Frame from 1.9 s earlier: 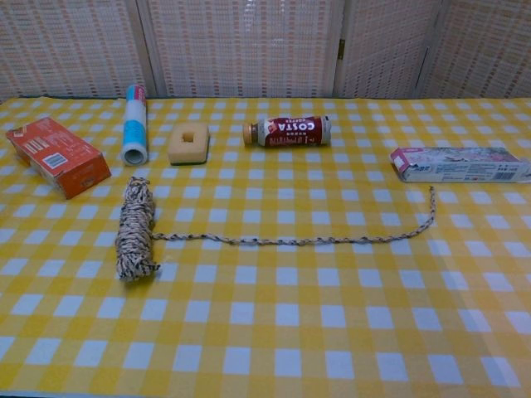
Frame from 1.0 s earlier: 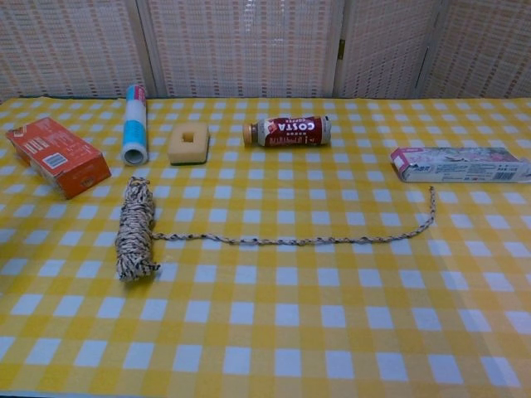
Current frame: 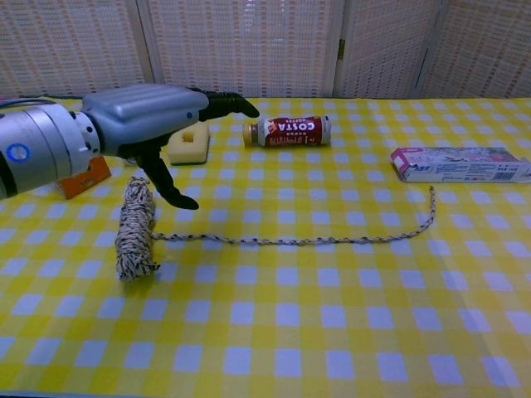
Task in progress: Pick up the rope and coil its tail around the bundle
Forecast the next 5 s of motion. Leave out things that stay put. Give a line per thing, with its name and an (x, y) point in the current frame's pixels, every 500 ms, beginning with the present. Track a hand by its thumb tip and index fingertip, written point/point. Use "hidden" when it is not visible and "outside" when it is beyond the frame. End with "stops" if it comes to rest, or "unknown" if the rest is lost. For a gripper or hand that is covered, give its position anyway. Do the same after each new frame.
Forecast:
speckled rope bundle: (139, 231) (139, 231) (117, 232) (107, 235) (99, 233) (99, 232) (101, 229) (110, 218) (117, 207) (108, 206) (109, 208)
left robot hand: (197, 206)/(257, 115) (190, 240)/(242, 160) (128, 242)/(170, 163) (98, 260)/(137, 179) (69, 266)/(102, 188) (68, 258)/(93, 200) (85, 251)/(102, 212) (98, 234)/(108, 204) (106, 221)/(113, 197) (99, 221)/(105, 195) (100, 222)/(105, 197)
right robot hand: outside outside outside outside outside outside outside outside (521, 196)/(475, 150) (413, 225)/(387, 199) (398, 229)/(381, 211)

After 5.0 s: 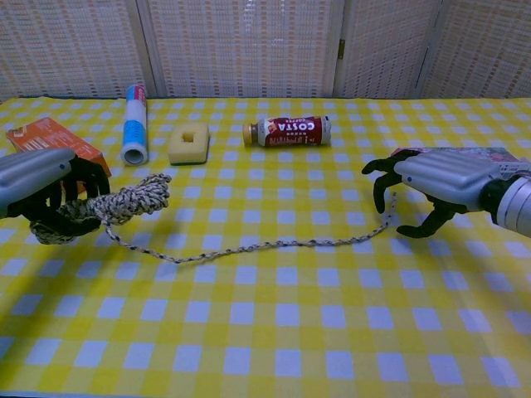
speckled rope bundle: (109, 208) (108, 208) (108, 209) (108, 211) (107, 203) (138, 158) (230, 136) (298, 107) (241, 33) (194, 11) (163, 25)
left robot hand: (100, 222)/(105, 197) (100, 222)/(105, 197) (100, 222)/(106, 198) (100, 224)/(106, 199) (100, 217)/(105, 192) (127, 172)/(132, 146) (213, 154)/(222, 121) (268, 134)/(287, 91) (242, 29)/(245, 17) (193, 1)/(193, 0) (165, 26)/(160, 8)
right robot hand: (398, 229)/(381, 211) (387, 232)/(373, 219) (381, 234)/(370, 225) (380, 233)/(376, 228) (378, 225)/(375, 221) (359, 182)/(356, 177) (304, 61)/(299, 56) outside (382, 64)/(380, 57) (389, 130)/(386, 124) (379, 154)/(375, 149)

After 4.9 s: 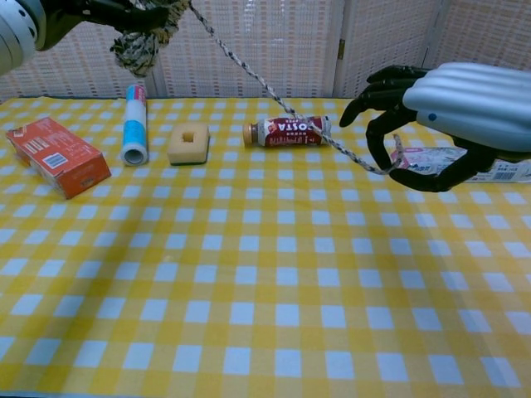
speckled rope bundle: (161, 17) (172, 56) (212, 78) (232, 77) (195, 25) (156, 8) (145, 17) (179, 57) (203, 81) (226, 84) (236, 60)
left robot hand: (166, 14)/(159, 0) (163, 75)/(161, 40) (202, 98)/(202, 58) (221, 104)/(222, 61) (199, 10)/(189, 0) (158, 0)/(151, 0) (149, 16)/(141, 0) (170, 70)/(168, 40) (191, 99)/(192, 63) (214, 104)/(215, 66) (229, 75)/(222, 36)
right robot hand: (391, 173)/(387, 168) (331, 76)/(327, 70) (245, 12)/(240, 6) (267, 0)/(261, 0) (348, 55)/(344, 48) (361, 115)/(358, 109) (359, 139)/(356, 133) (296, 91)/(291, 84) (241, 60)/(236, 53) (229, 29)/(223, 23) (255, 7)/(248, 4)

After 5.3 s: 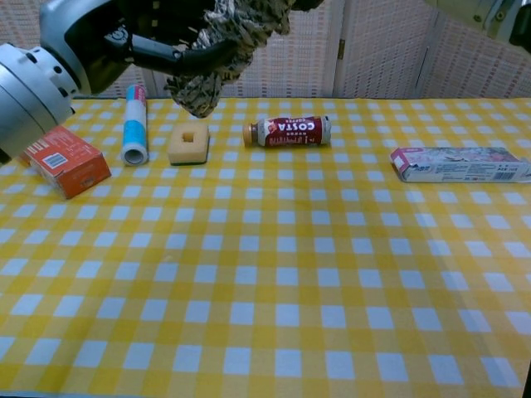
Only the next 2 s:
speckled rope bundle: (236, 37) (203, 17) (179, 13) (157, 15) (137, 23)
left robot hand: (236, 47)/(219, 7) (211, 1)/(202, 0) (184, 1)/(174, 0) (163, 13)/(150, 0) (134, 35)/(120, 2)
right robot hand: (276, 0)/(270, 0) (299, 33)/(295, 26) (305, 60)/(302, 42) (374, 74)/(369, 2) (515, 105)/(508, 12)

